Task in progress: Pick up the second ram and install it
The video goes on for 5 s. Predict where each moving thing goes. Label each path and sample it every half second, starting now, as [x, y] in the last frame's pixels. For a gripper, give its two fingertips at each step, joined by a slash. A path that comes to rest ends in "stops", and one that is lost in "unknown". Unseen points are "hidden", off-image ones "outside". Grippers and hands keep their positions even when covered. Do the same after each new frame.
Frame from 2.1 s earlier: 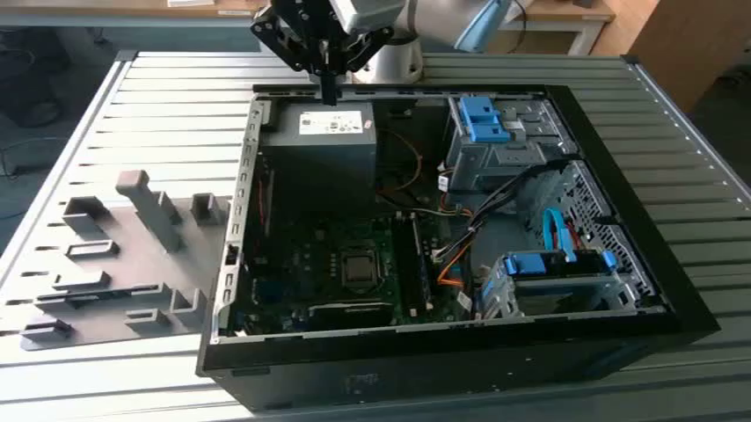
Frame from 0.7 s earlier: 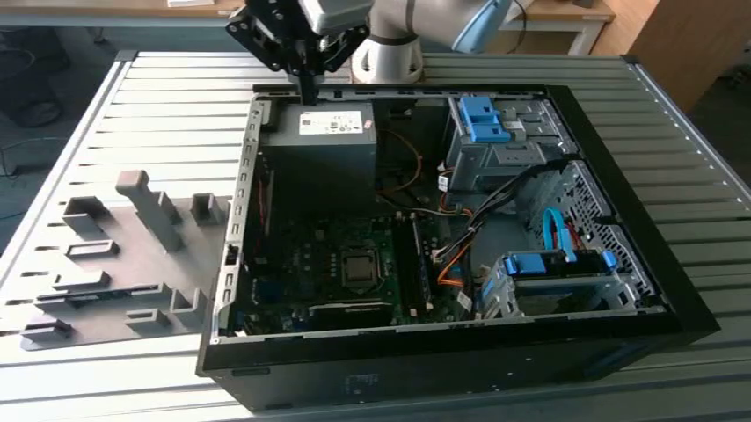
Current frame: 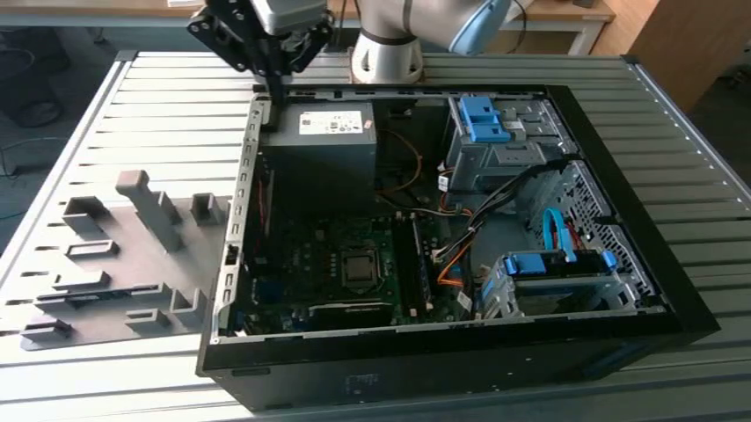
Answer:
gripper: [277, 103]/[277, 103] [255, 103]/[255, 103] [238, 104]/[238, 104] [222, 105]/[222, 105] [209, 105]/[209, 105] [194, 106]/[194, 106] [177, 107]/[176, 107] [158, 108]/[158, 108] [145, 111]/[145, 111] [133, 116]/[133, 116] [122, 127]/[121, 127]

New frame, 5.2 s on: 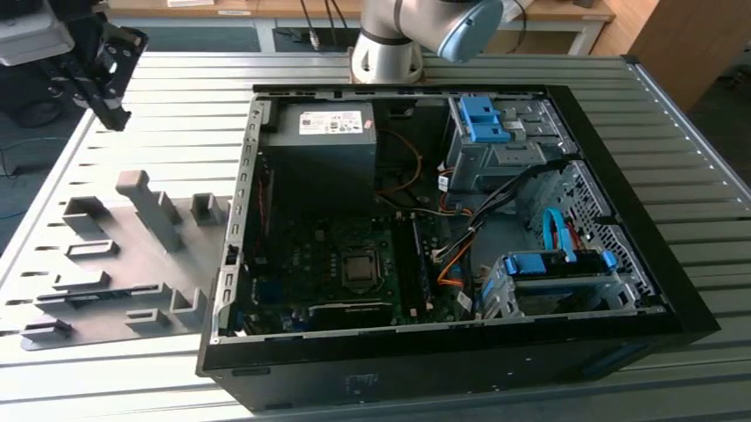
gripper: [118, 131]/[118, 131] [110, 140]/[109, 140] [102, 147]/[102, 147] [96, 152]/[96, 152] [90, 158]/[90, 158] [84, 164]/[84, 164] [79, 169]/[78, 169] [73, 175]/[73, 175] [71, 180]/[71, 180] [70, 186]/[70, 186] [66, 191]/[66, 191]

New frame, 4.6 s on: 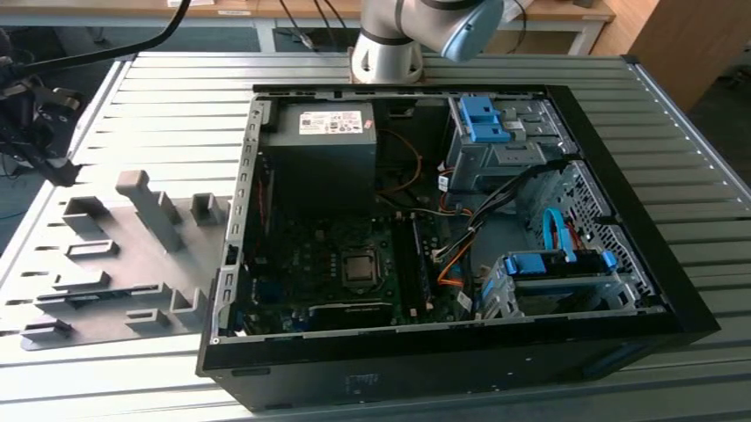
gripper: [69, 187]/[69, 187] [66, 192]/[65, 192] [65, 197]/[64, 197] [63, 203]/[63, 203] [63, 208]/[63, 208] [62, 214]/[62, 214] [61, 220]/[61, 220] [60, 227]/[60, 227] [63, 235]/[63, 235] [68, 241]/[68, 241] [74, 246]/[73, 246]

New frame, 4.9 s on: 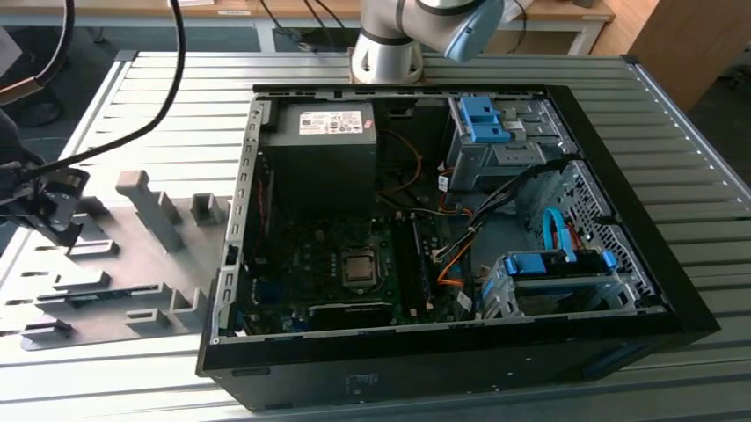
gripper: [72, 245]/[72, 245] [78, 250]/[77, 250] [81, 255]/[81, 255] [84, 259]/[84, 259] [87, 263]/[87, 263] [90, 266]/[89, 266] [92, 269]/[92, 269] [94, 273]/[93, 273] [95, 276]/[95, 276] [97, 279]/[97, 279] [99, 281]/[99, 281]

